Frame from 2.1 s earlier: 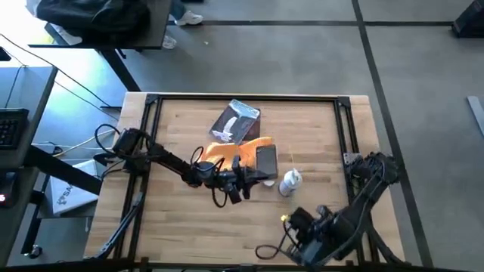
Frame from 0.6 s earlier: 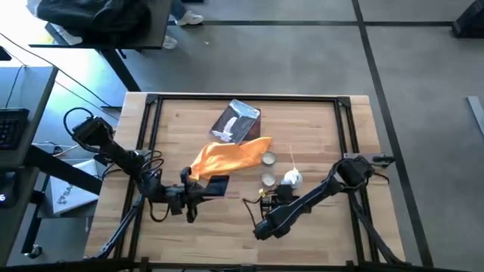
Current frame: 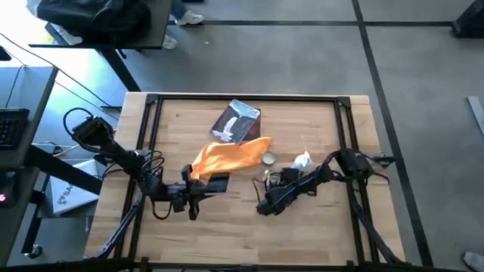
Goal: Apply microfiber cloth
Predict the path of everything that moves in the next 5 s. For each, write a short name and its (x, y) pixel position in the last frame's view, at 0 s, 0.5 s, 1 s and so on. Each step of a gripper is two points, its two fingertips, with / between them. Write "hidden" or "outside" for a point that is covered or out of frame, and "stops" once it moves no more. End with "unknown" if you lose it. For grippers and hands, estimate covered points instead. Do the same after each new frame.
smartphone in pink case: (218, 184) (220, 188) (224, 195) (220, 185) (200, 168) (196, 166) (199, 173) (200, 165) (199, 151) (204, 155) (208, 160)
orange microfiber cloth: (231, 156) (231, 156) (231, 156) (231, 156) (229, 158) (228, 159) (230, 161) (228, 168) (224, 174) (217, 176) (211, 179)
white squeeze bottle: (300, 167) (303, 158) stops
left gripper: (219, 190)/(217, 193) (220, 191)/(219, 192) (223, 192)/(224, 189) (221, 180)/(220, 177) (203, 160)/(202, 158) (199, 158)/(198, 155) (201, 164)/(200, 162) (197, 156)/(196, 154) (196, 141)/(194, 141) (202, 145)/(200, 144) (208, 149)/(207, 148)
right gripper: (290, 170)/(309, 172) (286, 169)/(304, 171) (273, 181)/(290, 181) (254, 176)/(270, 175) (240, 152)/(258, 154) (230, 141)/(245, 148) (229, 152)/(243, 153) (230, 161)/(235, 161) (228, 167)/(232, 166) (222, 163)/(226, 162) (217, 159)/(220, 159)

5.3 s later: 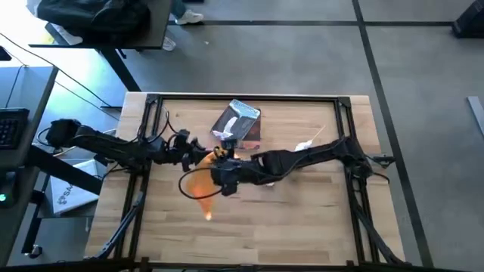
orange microfiber cloth: (206, 181) (205, 176) (204, 171) (203, 166) (228, 145) (242, 133) (229, 149) (225, 153) (225, 157) (226, 154) (228, 151)
left gripper: (212, 152)/(210, 150) (212, 149)/(210, 148) (212, 147)/(211, 146) (213, 144)/(211, 144) (213, 145)/(211, 144) (213, 143)/(211, 142) (212, 138)/(211, 138) (212, 138)/(210, 137) (211, 139)/(210, 138) (213, 139)/(211, 138) (215, 141)/(213, 141)
right gripper: (213, 157)/(217, 156) (212, 156)/(216, 155) (211, 154)/(215, 153) (210, 153)/(214, 152) (240, 133)/(244, 132) (245, 126)/(249, 126) (221, 138)/(225, 138) (214, 138)/(218, 137) (213, 134)/(217, 134) (216, 136)/(220, 136) (219, 141)/(223, 141)

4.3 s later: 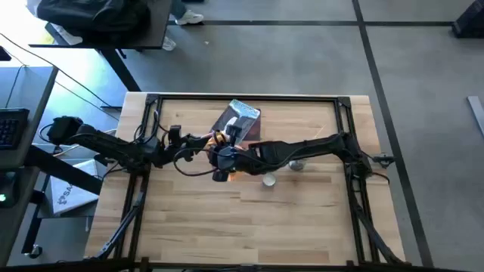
orange microfiber cloth: (225, 155) (227, 152) (231, 161) (233, 167) (231, 167) (229, 168) (228, 167) (227, 166) (226, 175) (221, 162) (224, 169)
right gripper: (215, 134)/(219, 134) (218, 139)/(222, 139) (222, 154)/(226, 153) (223, 160)/(227, 159) (222, 158)/(225, 157) (220, 155)/(223, 155) (216, 151)/(220, 150) (213, 146)/(216, 145) (211, 156)/(214, 155) (207, 145)/(211, 145) (209, 154)/(213, 153)

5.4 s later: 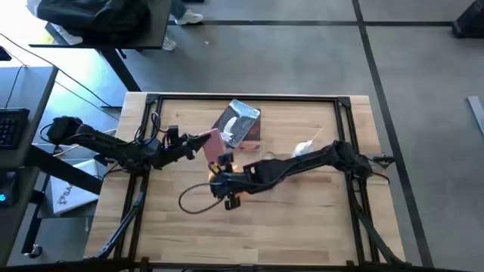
smartphone in pink case: (214, 150) (214, 154) (215, 158) (215, 161) (216, 160) (216, 160) (216, 160) (216, 158) (215, 154) (214, 147) (215, 149)
orange microfiber cloth: (228, 180) (216, 177) (217, 169) (217, 185) (218, 191) (210, 193) (214, 187) (234, 172) (245, 161) (242, 156) (239, 148)
left gripper: (211, 135)/(209, 134) (213, 138)/(211, 138) (213, 142)/(211, 141) (213, 146)/(212, 144) (213, 145)/(211, 144) (213, 145)/(211, 144) (213, 144)/(211, 143) (212, 142)/(210, 141) (211, 139)/(209, 138) stops
right gripper: (213, 165)/(216, 165) (213, 158)/(217, 157) (212, 151)/(216, 150) (216, 164)/(219, 163) (220, 180)/(224, 179) (215, 178)/(219, 177) (219, 173)/(222, 172) (236, 165)/(240, 165) (246, 156)/(249, 156) (244, 145)/(247, 144) (232, 127)/(235, 127)

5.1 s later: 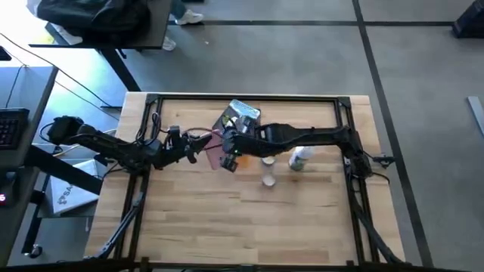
smartphone in pink case: (216, 150) (215, 151) (216, 154) (212, 156) (215, 165) (220, 165) (225, 176) (226, 180) (228, 180) stops
orange microfiber cloth: (239, 146) (222, 135) (222, 144) (216, 143) (224, 152) (229, 163) (235, 178) (236, 160) (234, 162) (226, 172) (233, 157)
left gripper: (212, 137)/(210, 136) (211, 140)/(209, 139) (213, 149)/(212, 147) (212, 161)/(211, 159) (215, 178)/(213, 178) (224, 181)/(221, 182) (230, 192)/(227, 193) (231, 195)/(229, 196) stops
right gripper: (229, 124)/(233, 123) (221, 121)/(225, 120) (218, 133)/(222, 132) (223, 136)/(227, 135) (224, 148)/(227, 147) (221, 167)/(224, 168) (221, 179)/(224, 180) (230, 157)/(233, 159) (226, 168)/(229, 169) (222, 183)/(225, 184) (222, 164)/(225, 165)

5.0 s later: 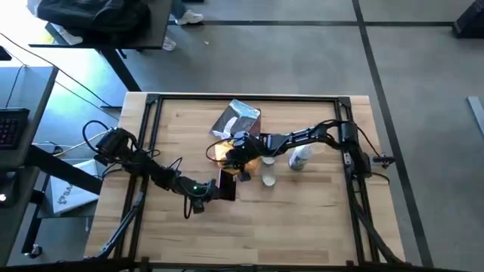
orange microfiber cloth: (233, 157) (224, 173) (225, 168) (231, 153) (232, 155) (229, 165) (228, 169) (231, 152) (231, 156) (231, 171) (233, 174)
right gripper: (222, 164)/(225, 165) (224, 188)/(227, 190) (219, 179)/(222, 181) (223, 159)/(226, 161) (230, 156)/(233, 158) (227, 175)/(230, 177) (226, 190)/(229, 191) (226, 153)/(229, 154) (231, 156)/(234, 157) (229, 182)/(232, 183) (229, 189)/(232, 190)

